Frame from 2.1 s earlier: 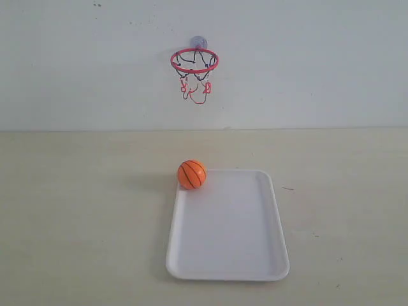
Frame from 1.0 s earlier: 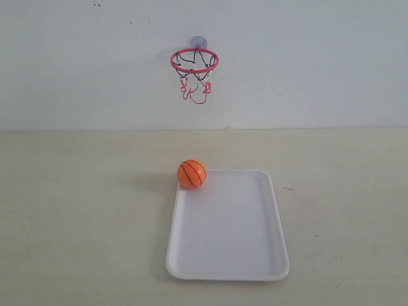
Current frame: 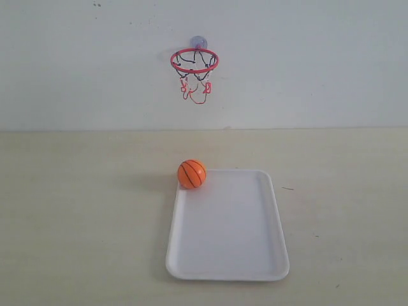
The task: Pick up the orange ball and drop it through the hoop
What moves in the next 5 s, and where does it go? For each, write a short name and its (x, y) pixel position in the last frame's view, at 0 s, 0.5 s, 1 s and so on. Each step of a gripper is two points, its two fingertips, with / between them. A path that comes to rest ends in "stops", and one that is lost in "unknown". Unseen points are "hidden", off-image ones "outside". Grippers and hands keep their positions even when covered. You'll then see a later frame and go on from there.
small orange basketball: (191, 174) (191, 174) (191, 174) (191, 174) (191, 174) (191, 174) (191, 174) (191, 174) (191, 174) (192, 175) (188, 163)
robot's left gripper: outside outside (52, 77)/(54, 77) (193, 122)/(195, 122) (196, 95)/(197, 97) (154, 137)/(156, 139) (173, 150)/(191, 160) (176, 162)/(210, 177) (176, 166)/(210, 180) (180, 166)/(213, 179) (179, 171)/(200, 181)

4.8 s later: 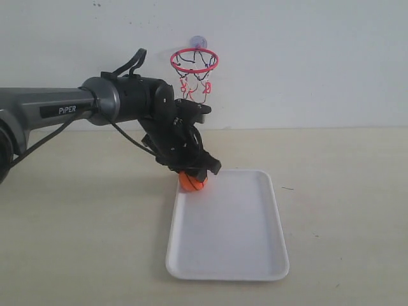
small orange basketball: (193, 177) (180, 143) (161, 113) (129, 108) (110, 27) (141, 17) (163, 18) (169, 27) (180, 27) (183, 25) (181, 23)
robot's left gripper: (184, 172)/(205, 181) (171, 137)/(193, 148) (151, 104)/(174, 117) (115, 123)/(139, 132) (91, 26)/(115, 19) (147, 13)/(163, 10) (148, 20)/(164, 12) (155, 28)/(171, 23) (170, 28)/(186, 23) (178, 28)/(195, 24) (171, 26)/(188, 20)

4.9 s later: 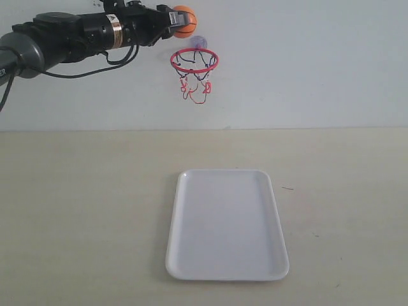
small orange basketball: (181, 22) (181, 27) (206, 85) (252, 125) (306, 140) (350, 145) (372, 152) (359, 159) (334, 164) (320, 166) (312, 161)
robot's left gripper: (170, 24)/(188, 19) (170, 28)/(188, 24) (171, 30)/(193, 25) (176, 30)/(190, 27) (172, 18)/(173, 18) (183, 73)/(183, 72) (179, 106)/(179, 106) (43, 199)/(43, 202) outside outside outside

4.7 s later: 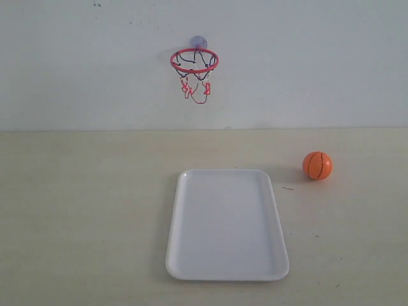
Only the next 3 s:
small orange basketball: (317, 166) (308, 158) (300, 150) (295, 143) (293, 135) (296, 142) (300, 148)

